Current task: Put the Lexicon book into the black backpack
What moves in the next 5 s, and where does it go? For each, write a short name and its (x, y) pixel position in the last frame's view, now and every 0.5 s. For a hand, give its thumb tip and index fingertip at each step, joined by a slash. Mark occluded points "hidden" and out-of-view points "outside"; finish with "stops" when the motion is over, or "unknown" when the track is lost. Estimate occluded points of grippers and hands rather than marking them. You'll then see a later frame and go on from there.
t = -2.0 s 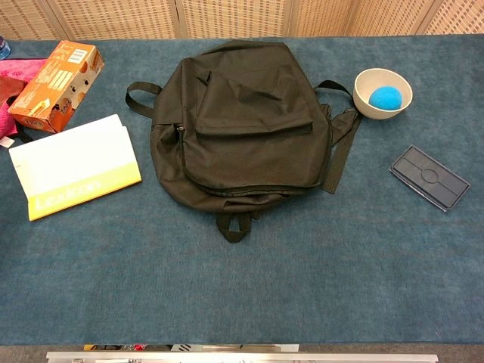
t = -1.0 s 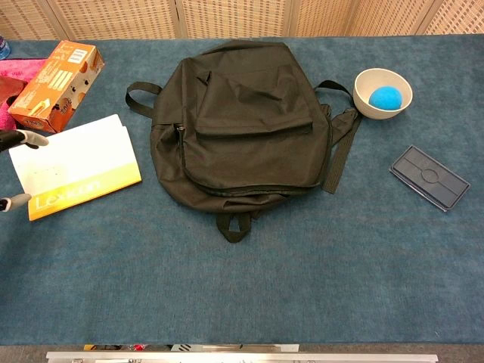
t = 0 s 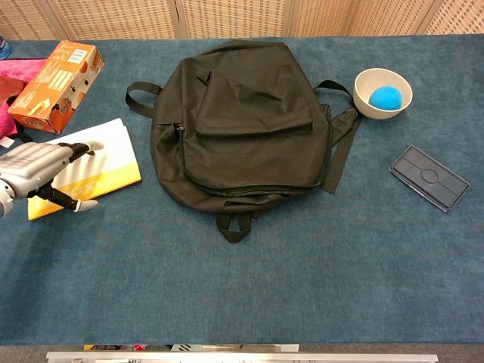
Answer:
white and yellow Lexicon book: (77, 168) (77, 170) (77, 171) (77, 168) (75, 157) (71, 141) (65, 128) (65, 121) (68, 128) stops
left robot hand: (97, 203)/(103, 146) (88, 206)/(105, 144) (90, 205)/(107, 144) (91, 199)/(107, 141) (90, 178)/(104, 141) (74, 148)/(81, 130) (59, 121)/(61, 101) (48, 109)/(48, 87) (46, 115)/(46, 91) (44, 120)/(43, 95) (42, 117)/(42, 92)
right robot hand: outside outside outside outside outside outside outside outside (397, 162)/(376, 95) (308, 185)/(282, 130) (265, 188)/(239, 139)

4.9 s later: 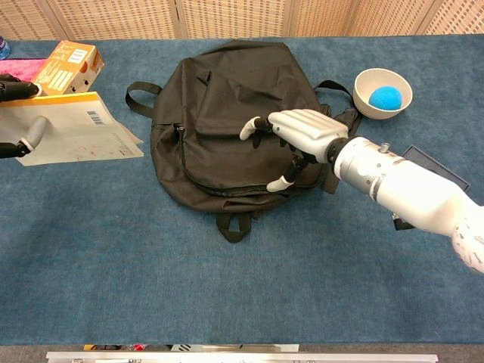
white and yellow Lexicon book: (65, 129) (64, 128) (64, 125) (71, 120) (112, 124) (157, 130) (194, 128) (209, 123) (216, 118) (229, 123) (235, 127)
black backpack: (240, 130) (240, 130) (240, 131) (240, 132) (237, 126) (234, 121) (234, 119) (233, 118) (233, 117) (233, 115) (232, 112)
left robot hand: (42, 117)/(42, 92) (42, 116)/(42, 91) (41, 111)/(40, 87) (49, 107)/(48, 81) (94, 110)/(99, 87) (141, 115)/(148, 94) (177, 114)/(185, 93) (192, 111)/(200, 93) (199, 108)/(208, 90) (219, 108)/(229, 96) (222, 113)/(231, 97)
right robot hand: (268, 188)/(242, 138) (251, 190)/(228, 145) (252, 161)/(234, 127) (245, 122)/(232, 91) (226, 75)/(220, 40) (216, 50)/(215, 15) (213, 42)/(215, 7) (216, 39)/(218, 4) (217, 37)/(220, 2) (219, 27)/(223, 0) (216, 20)/(222, 0)

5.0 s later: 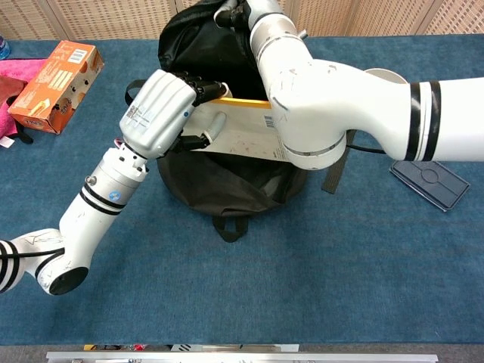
white and yellow Lexicon book: (235, 127) (240, 116) (241, 110) (235, 125) (227, 136) (225, 137) (230, 126) (232, 110) (233, 103) (240, 110) (240, 110)
left robot hand: (222, 113)/(231, 97) (230, 102)/(238, 84) (239, 95)/(246, 76) (239, 112)/(248, 95) (231, 138)/(244, 117) (217, 156)/(226, 137) (211, 154)/(211, 142) (218, 135)/(215, 124) (222, 127)/(219, 117) (231, 134)/(230, 123) (229, 136)/(229, 124)
right robot hand: (216, 20)/(222, 0) (216, 14)/(223, 0) (215, 13)/(223, 0) (218, 14)/(226, 0) (222, 17)/(229, 0) (223, 19)/(230, 0) (221, 21)/(227, 0) (220, 17)/(227, 0) (220, 11)/(228, 0) (217, 16)/(225, 0) (216, 17)/(225, 0)

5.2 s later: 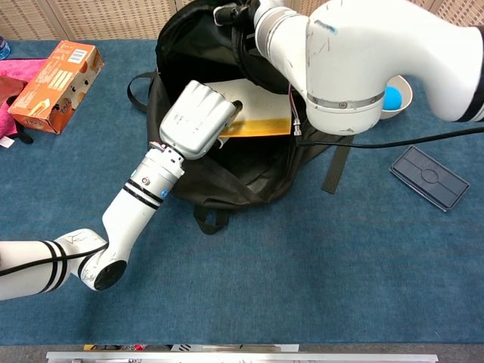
white and yellow Lexicon book: (240, 110) (240, 110) (236, 122) (235, 118) (232, 115) (229, 115) (231, 119) (229, 120) (227, 122) (226, 123) hidden
black backpack: (228, 105) (229, 105) (232, 106) (233, 107) (234, 107) (234, 107) (234, 109) (232, 110) (231, 116) (230, 125) (231, 126)
left robot hand: (229, 136)/(229, 124) (229, 136)/(229, 124) (229, 149)/(239, 124) (226, 144)/(234, 120) (220, 139)/(227, 113) (199, 136)/(210, 102) (176, 137)/(191, 95) (144, 132)/(158, 88) (116, 125)/(128, 76) (95, 118)/(105, 65) (89, 115)/(100, 56)
right robot hand: (215, 17)/(225, 0) (222, 16)/(231, 0) (233, 17)/(240, 0) (235, 18)/(243, 0) (239, 19)/(246, 0) (245, 20)/(252, 0) (250, 21)/(256, 0) (250, 26)/(257, 1) (239, 40)/(245, 13) (225, 61)/(225, 32) (220, 73)/(235, 26)

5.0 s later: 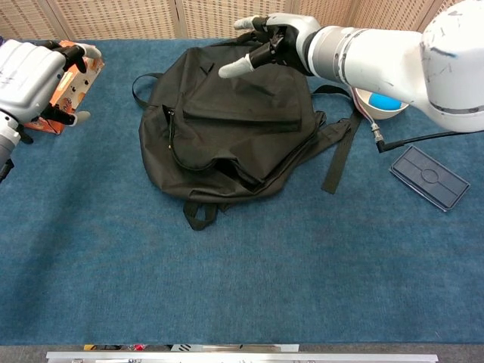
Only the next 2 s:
left robot hand: (89, 115)/(100, 56) (79, 111)/(87, 51) (67, 110)/(74, 48) (51, 111)/(55, 48) (17, 116)/(17, 54)
right robot hand: (220, 73)/(235, 26) (256, 67)/(268, 11) (315, 37)/(318, 0) (377, 45)/(370, 7) (453, 61)/(447, 20)

